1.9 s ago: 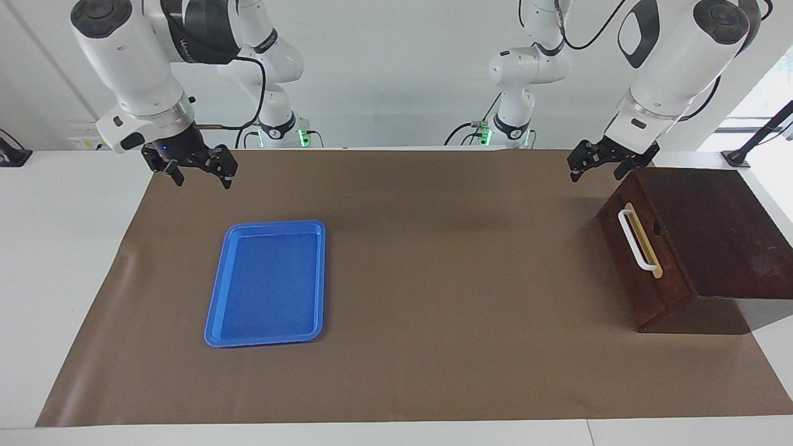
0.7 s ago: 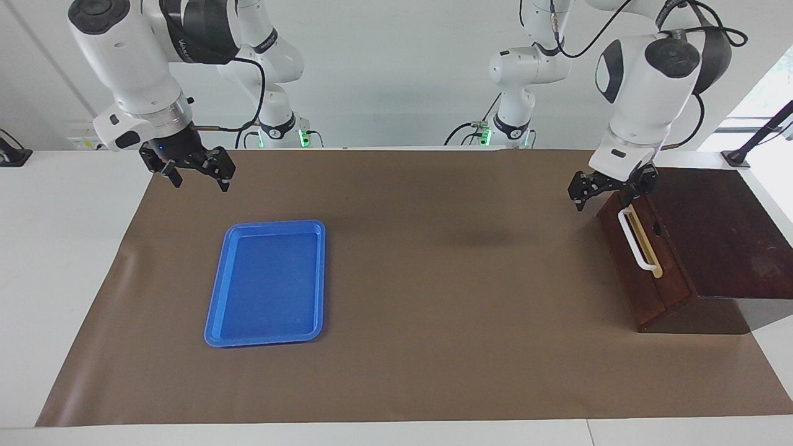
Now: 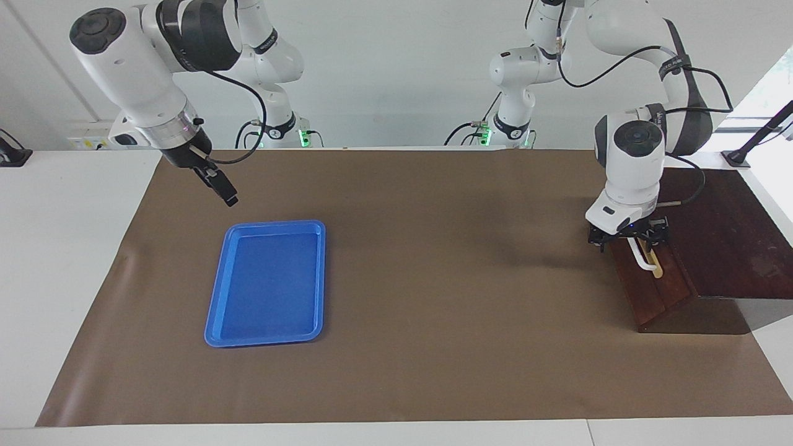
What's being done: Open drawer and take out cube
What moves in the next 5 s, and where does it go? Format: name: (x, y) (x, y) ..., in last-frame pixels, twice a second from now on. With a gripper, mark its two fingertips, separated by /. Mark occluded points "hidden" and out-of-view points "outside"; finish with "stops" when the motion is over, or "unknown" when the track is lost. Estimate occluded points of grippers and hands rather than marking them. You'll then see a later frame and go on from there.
wooden drawer with white handle: (689, 244) (688, 244) (678, 244) (633, 244) (617, 242) stops
yellow cube: hidden hidden (660, 232) (613, 230) (597, 229) (595, 233) stops
robot's left gripper: (605, 249)/(648, 248) (606, 250)/(648, 250) (584, 258)/(624, 253) (538, 259)/(575, 252) (523, 254)/(559, 248) (532, 242)/(569, 232) (591, 229)/(618, 207) (626, 241)/(626, 211) (617, 241)/(613, 212) (609, 247)/(604, 218) (609, 242)/(606, 225)
robot's right gripper: (208, 180)/(232, 203) (248, 190)/(253, 221) (278, 201)/(271, 237) (295, 203)/(285, 241) (346, 211)/(338, 248) (359, 223)/(363, 256) (376, 224)/(384, 258) (376, 222)/(384, 255) (369, 221)/(376, 254) stops

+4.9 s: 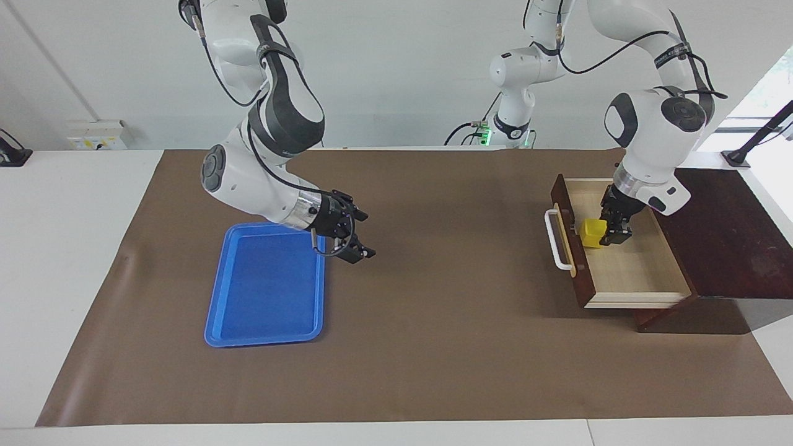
yellow cube: (595, 233) (575, 230) (538, 226) (473, 222) (453, 222) stops
robot's left gripper: (607, 243)/(604, 226) (623, 229)/(618, 210) (552, 239)/(541, 220) (479, 228)/(470, 211) (471, 230)/(462, 213) stops
robot's right gripper: (365, 220)/(372, 254) (365, 220)/(372, 253) (364, 220)/(371, 253) (370, 218)/(378, 250) (390, 208)/(404, 237) (410, 215)/(427, 243) (430, 210)/(445, 238) (437, 207)/(450, 237) stops

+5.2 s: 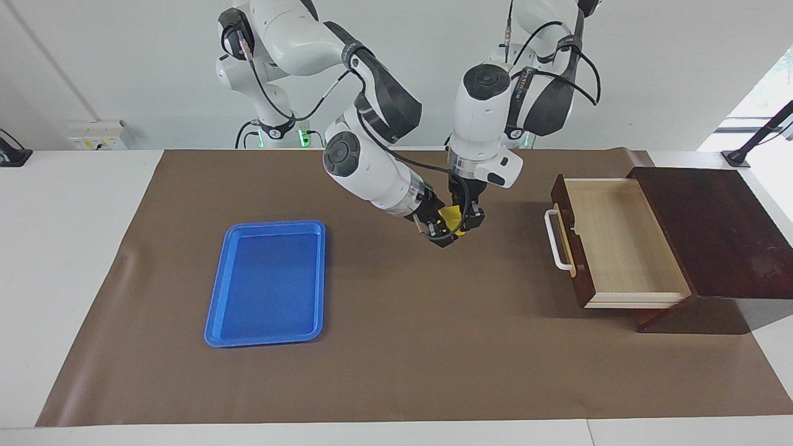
wooden drawer with white handle: (618, 244) (618, 244) (618, 244) (618, 244) (618, 244) (625, 243) (664, 243) (689, 243) stops
yellow cube: (452, 221) (456, 223) (456, 223) (409, 246) (344, 265) (293, 275) (276, 268) (272, 264) stops
robot's left gripper: (466, 230)/(458, 213) (469, 231)/(461, 214) (469, 232)/(461, 215) (487, 239)/(475, 215) (539, 254)/(529, 222) (575, 255)/(573, 223) (631, 253)/(624, 221) (654, 249)/(646, 218) (630, 222)/(633, 191) (595, 186)/(624, 167) (582, 176)/(619, 167)
robot's right gripper: (442, 209)/(454, 239) (449, 215)/(457, 234) (449, 215)/(457, 234) (425, 232)/(430, 252) (343, 255)/(343, 277) (291, 265)/(288, 286) (276, 259)/(273, 278) (272, 256)/(270, 274) (268, 251)/(265, 279) (261, 234)/(257, 266) (237, 198)/(241, 227)

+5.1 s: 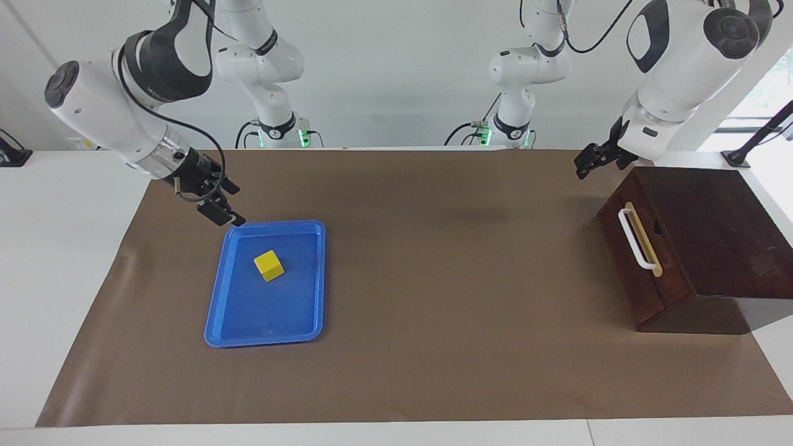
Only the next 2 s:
robot's right gripper: (237, 194)/(242, 223) (188, 169)/(222, 181) (176, 173)/(219, 174) stops

